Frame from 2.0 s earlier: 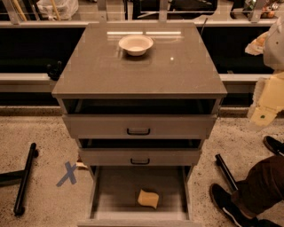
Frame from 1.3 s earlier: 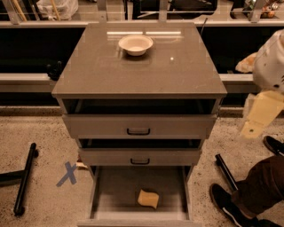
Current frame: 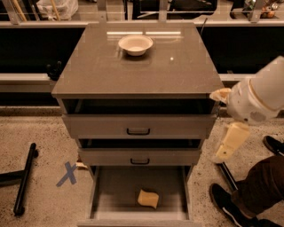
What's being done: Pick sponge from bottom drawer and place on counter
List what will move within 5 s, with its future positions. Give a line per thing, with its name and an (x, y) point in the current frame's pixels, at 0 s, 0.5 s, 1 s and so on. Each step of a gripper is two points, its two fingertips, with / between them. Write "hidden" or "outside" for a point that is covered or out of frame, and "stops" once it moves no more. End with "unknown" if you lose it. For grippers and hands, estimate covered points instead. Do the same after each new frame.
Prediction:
robot gripper: (210, 96)/(215, 161) (203, 122)/(210, 184) (193, 146)/(203, 200) (191, 148)/(200, 200) (185, 153)/(191, 202) (179, 160)/(183, 205) (175, 168)/(178, 210) (174, 169)/(177, 211) (172, 175)/(174, 214) (169, 175)/(170, 214) (165, 176)/(165, 213)

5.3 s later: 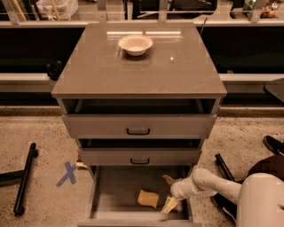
robot gripper: (163, 176)/(162, 213) (160, 176)/(158, 212) (155, 176)/(153, 211) (155, 177)/(152, 212) (155, 178)/(152, 212) (155, 179)/(152, 213) (153, 183)/(150, 211) (152, 187)/(150, 203) stops

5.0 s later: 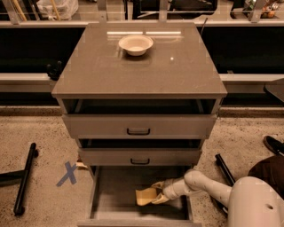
yellow sponge: (146, 196) (150, 196) (154, 195) (158, 192) (163, 187) (169, 180) (172, 176) (173, 171) (176, 153) (177, 133) (179, 123)
robot gripper: (152, 186)/(152, 203) (155, 184)/(156, 202) (159, 183)/(160, 202) (163, 180)/(165, 200) (168, 174)/(170, 195) (175, 166)/(177, 188) (178, 161)/(181, 184) (179, 156)/(183, 179) (182, 139)/(186, 162) (185, 118)/(186, 143) (187, 109)/(187, 134)

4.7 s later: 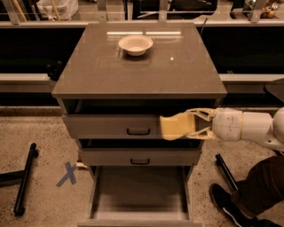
yellow sponge: (177, 126) (179, 122) (183, 109) (181, 88) (176, 74) (169, 62) (162, 51) (158, 46) (155, 45) (153, 52) (151, 59)
robot gripper: (186, 111)/(186, 136) (188, 107)/(188, 132) (193, 93)/(192, 120) (191, 73)/(189, 100) (186, 59)/(184, 86) (180, 49)/(177, 75) (173, 38)/(170, 63) (170, 34)/(165, 59) (166, 34)/(161, 57) (167, 30)/(161, 63) (167, 27)/(160, 69)

